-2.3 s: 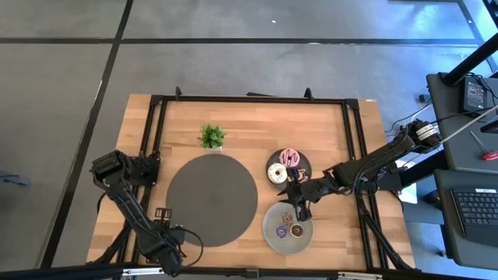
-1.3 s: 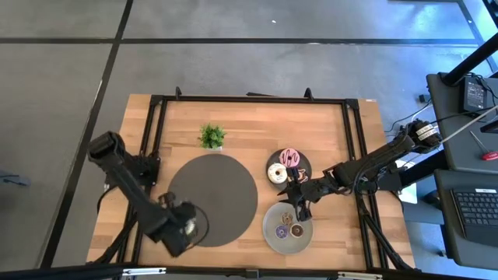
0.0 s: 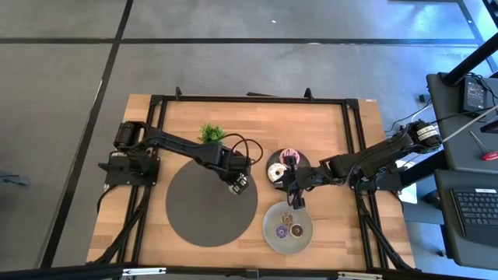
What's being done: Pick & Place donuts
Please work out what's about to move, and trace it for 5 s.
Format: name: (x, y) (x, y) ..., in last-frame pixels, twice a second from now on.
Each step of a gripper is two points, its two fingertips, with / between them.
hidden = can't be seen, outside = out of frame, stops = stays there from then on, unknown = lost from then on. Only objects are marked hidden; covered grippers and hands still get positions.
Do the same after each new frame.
green frosted donut: (239, 184) (241, 184) (243, 184) (244, 184) (244, 184) (244, 184) (244, 184) (244, 184) (245, 183) (258, 180) (273, 176)
robot's left gripper: (234, 179)/(235, 180) (234, 180)/(237, 183) (234, 177)/(238, 183) (243, 187)/(243, 195) (237, 179)/(236, 186) (233, 177)/(232, 185) stops
robot's right gripper: (275, 188)/(274, 183) (275, 188)/(274, 183) (273, 188)/(272, 183) (261, 186)/(260, 178) (255, 179)/(254, 168) (244, 184)/(244, 175) (246, 182)/(246, 173) (246, 182)/(246, 173) (247, 180)/(247, 174) (246, 178)/(246, 177) (274, 171)/(274, 170)

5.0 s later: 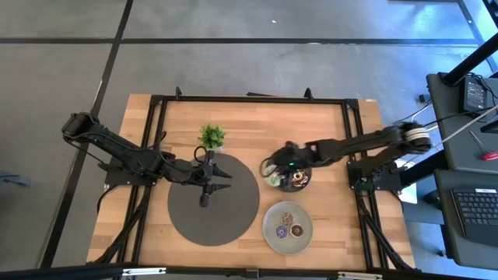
green frosted donut: (273, 176) (285, 166) stops
robot's left gripper: (232, 178)/(232, 185) (232, 178)/(232, 185) (232, 178)/(232, 185) (232, 178)/(231, 186) (215, 170)/(214, 178) (203, 151)/(203, 157) (197, 144)/(198, 150) stops
robot's right gripper: (274, 171)/(274, 170) (291, 163)/(291, 162) (291, 164)/(292, 161) (296, 163)/(299, 157) (305, 176)/(306, 168) (310, 179)/(309, 171) (314, 177)/(313, 169) (316, 175)/(315, 167) (317, 175)/(316, 166) (313, 162)/(313, 153) (308, 156)/(309, 148)

